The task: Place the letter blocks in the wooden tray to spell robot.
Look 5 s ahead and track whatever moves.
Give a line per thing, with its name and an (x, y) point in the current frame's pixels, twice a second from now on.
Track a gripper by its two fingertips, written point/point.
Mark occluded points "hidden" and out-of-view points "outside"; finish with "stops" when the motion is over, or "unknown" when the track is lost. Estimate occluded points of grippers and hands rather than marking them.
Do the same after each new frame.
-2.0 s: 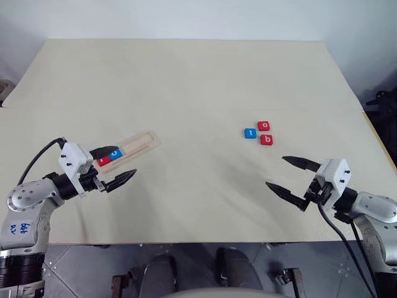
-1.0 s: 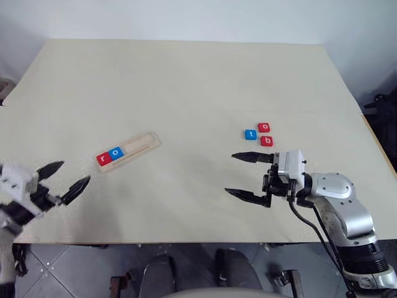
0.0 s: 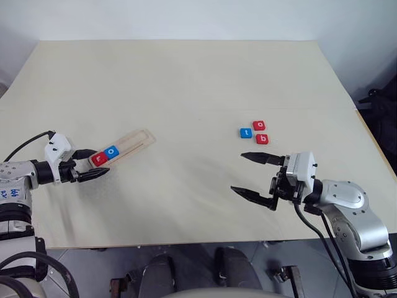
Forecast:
wooden tray: (122, 149) (155, 155) (211, 165) (219, 173) (215, 172) (216, 172) (213, 172) stops
red letter r block: (99, 159) (131, 160) (187, 162) (195, 168) (192, 168) (192, 168) (189, 168) stops
blue letter o block: (111, 152) (144, 155) (199, 162) (207, 169) (204, 169) (204, 169) (202, 168) stops
red letter b block: (262, 139) (272, 142) (269, 141) (272, 142) (268, 141) (269, 141) (266, 140) (265, 140) (262, 138) (267, 140) (274, 152)
red letter o block: (259, 125) (269, 128) (266, 127) (270, 129) (265, 127) (266, 127) (263, 126) stops
blue letter t block: (246, 133) (256, 135) (252, 134) (256, 135) (252, 134) (253, 134) (250, 133) stops
left gripper: (98, 152)/(110, 168) (132, 151)/(140, 172) (189, 154)/(190, 176) (198, 159)/(198, 183) (163, 133)/(167, 161) (141, 148)/(150, 175) (145, 150)/(156, 178) (149, 149)/(160, 176) (151, 149)/(162, 176) (158, 147)/(169, 175) (167, 147)/(176, 175)
right gripper: (241, 155)/(230, 186) (246, 156)/(236, 188) (297, 184)/(280, 211) (296, 189)/(277, 215) (299, 160)/(277, 181) (290, 139)/(266, 151) (286, 130)/(262, 140) (283, 122)/(260, 132) (272, 129)/(253, 139) (273, 136)/(258, 142) (280, 151)/(268, 155)

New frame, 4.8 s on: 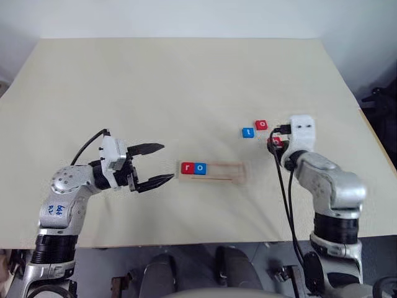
red letter b block: (275, 142) (272, 168) (271, 169) (265, 169) (258, 168) (236, 167) (224, 168) (212, 169) (212, 169) (209, 169) (208, 169)
left gripper: (165, 146)/(175, 174) (171, 148)/(179, 177) (168, 151)/(175, 181) (169, 152)/(176, 181) (170, 152)/(177, 182) (163, 156)/(173, 185) stops
right gripper: (280, 140)/(269, 145) (279, 167)/(266, 170) (298, 152)/(277, 168) (279, 157)/(267, 171) (261, 161)/(258, 174) (237, 159)/(235, 175) (224, 158)/(222, 177) (211, 158)/(210, 180) (223, 165)/(222, 173) (217, 167)/(216, 170) (214, 167)/(214, 170)

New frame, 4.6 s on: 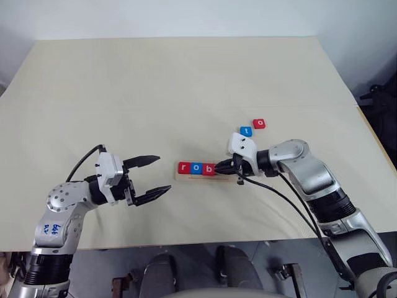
left gripper: (161, 158)/(172, 186) (161, 157)/(172, 186) (161, 157)/(172, 185) (162, 156)/(172, 184) (162, 152)/(172, 179) (161, 149)/(171, 174) (165, 145)/(176, 171) (166, 147)/(178, 174) (167, 146)/(179, 173) (166, 145)/(179, 171) (168, 143)/(181, 169)
right gripper: (215, 166)/(214, 170) (214, 167)/(214, 170) (214, 167)/(214, 171) (226, 166)/(224, 171) (287, 163)/(275, 174) (322, 163)/(296, 178) (280, 125)/(258, 136) (271, 119)/(250, 133) (273, 118)/(255, 121) (265, 119)/(247, 123) (265, 123)/(251, 126)

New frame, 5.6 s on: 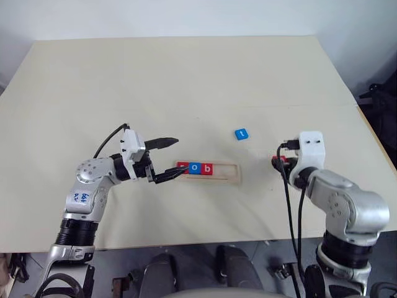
red letter o block: (279, 160) (277, 169) (276, 172) (265, 172) (237, 167) (225, 164) (222, 167) (220, 168) (222, 168) (224, 169) (225, 170)
left gripper: (179, 140)/(189, 168) (181, 146)/(188, 175) (183, 153)/(186, 184) (181, 155)/(185, 187) (178, 156)/(183, 187) (176, 158)/(182, 188) (176, 157)/(183, 187) (176, 156)/(184, 187) (174, 156)/(182, 186) (172, 155)/(180, 184) (169, 154)/(178, 183)
right gripper: (286, 159)/(272, 161) (283, 163)/(273, 173) (280, 161)/(275, 182) (268, 159)/(265, 181) (239, 158)/(237, 174) (225, 157)/(224, 170) (223, 154)/(222, 177) (230, 162)/(229, 169) (241, 164)/(239, 170) (260, 163)/(254, 175) (279, 163)/(270, 181)

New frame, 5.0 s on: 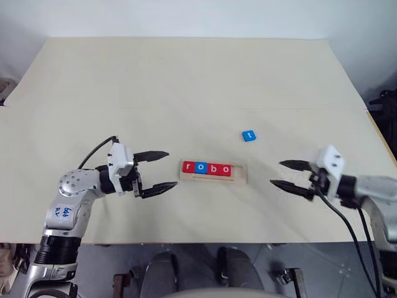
blue letter t block: (249, 136) (248, 135) (247, 135) (247, 138) (268, 165) (272, 174) (272, 174) (272, 174) (268, 173) (258, 169) (236, 170)
left gripper: (169, 154)/(178, 183) (170, 151)/(179, 179) (174, 150)/(183, 178) (174, 150)/(184, 179) (179, 150)/(187, 178) (179, 148)/(187, 176) (180, 158)/(184, 189) (179, 156)/(183, 188) stops
right gripper: (279, 163)/(270, 181) (277, 151)/(260, 169) (257, 130)/(237, 144) (255, 134)/(242, 144) (276, 164)/(263, 169) (290, 162)/(272, 178) (276, 154)/(274, 176) (272, 168)/(272, 173) (267, 164)/(267, 178) (257, 163)/(256, 176) (234, 163)/(234, 177)

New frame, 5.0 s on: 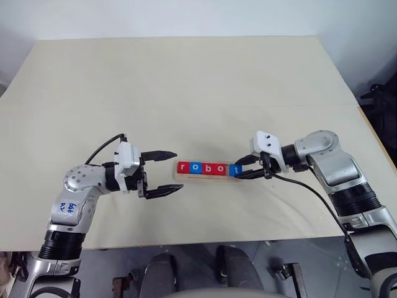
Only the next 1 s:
right gripper: (234, 163)/(234, 177) (230, 156)/(230, 183) (243, 156)/(242, 169)

